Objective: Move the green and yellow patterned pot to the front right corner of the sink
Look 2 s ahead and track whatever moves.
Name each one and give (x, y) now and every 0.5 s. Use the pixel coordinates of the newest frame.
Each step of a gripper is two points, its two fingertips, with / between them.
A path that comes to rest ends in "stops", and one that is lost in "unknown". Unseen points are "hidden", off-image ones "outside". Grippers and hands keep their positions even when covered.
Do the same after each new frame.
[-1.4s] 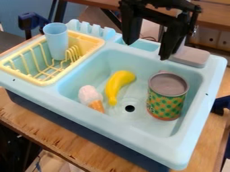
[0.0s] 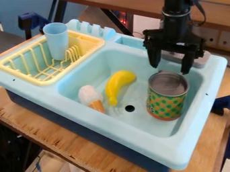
green and yellow patterned pot: (167, 96) (163, 99) (159, 106) (156, 114) (155, 119)
black robot gripper: (155, 68)/(184, 74) (151, 76)/(182, 82) (147, 90)/(179, 97) (146, 97)/(179, 106) (146, 94)/(180, 103)

